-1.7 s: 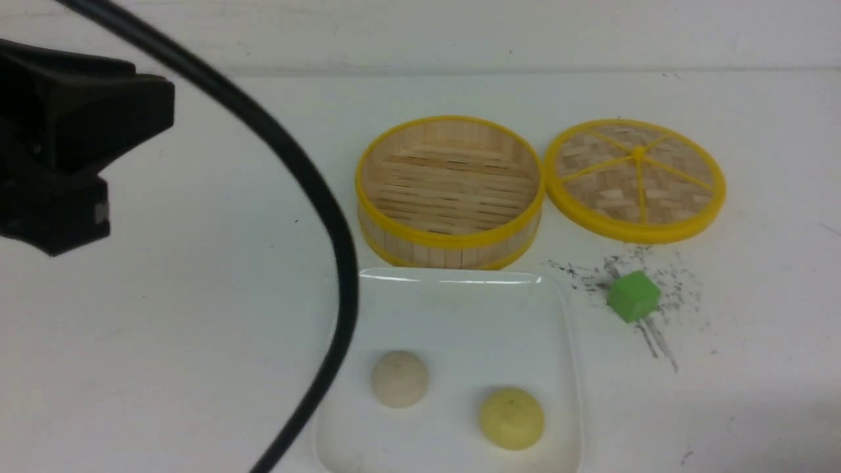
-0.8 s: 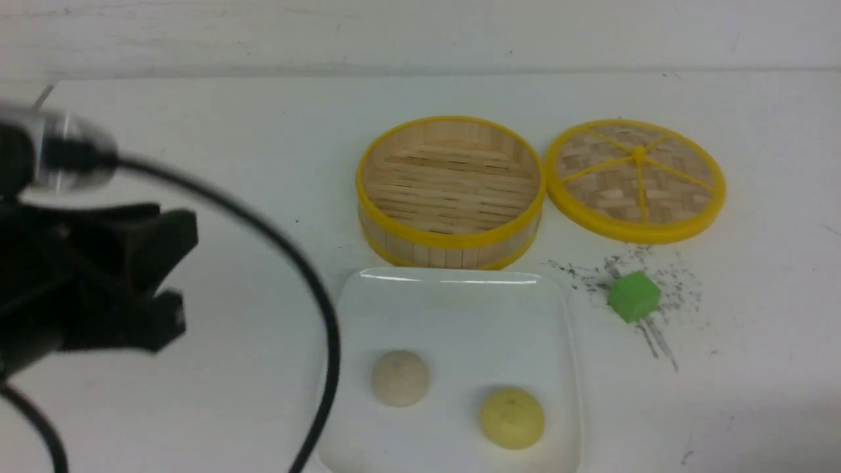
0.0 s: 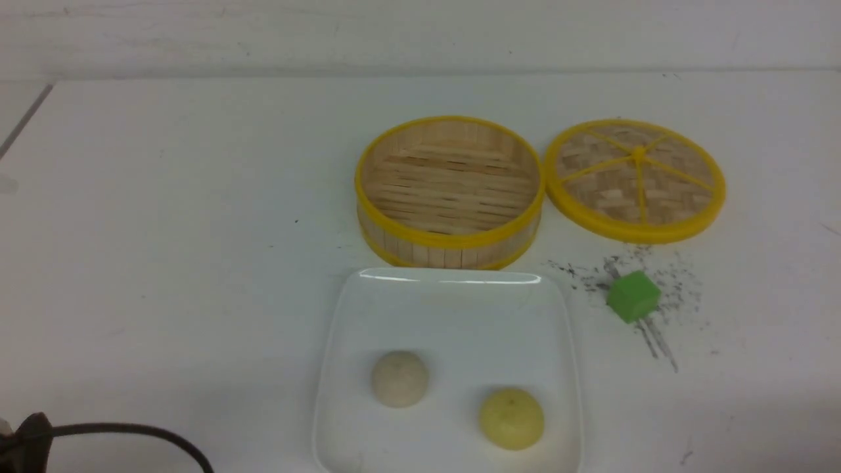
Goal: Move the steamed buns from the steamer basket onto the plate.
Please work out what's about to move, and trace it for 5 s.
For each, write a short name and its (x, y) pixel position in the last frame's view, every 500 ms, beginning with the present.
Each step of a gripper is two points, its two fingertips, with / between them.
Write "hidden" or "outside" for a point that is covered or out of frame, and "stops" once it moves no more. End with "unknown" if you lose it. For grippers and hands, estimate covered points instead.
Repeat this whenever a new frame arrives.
robot's left gripper: (3, 434)/(40, 427) outside/(3, 453) outside stops

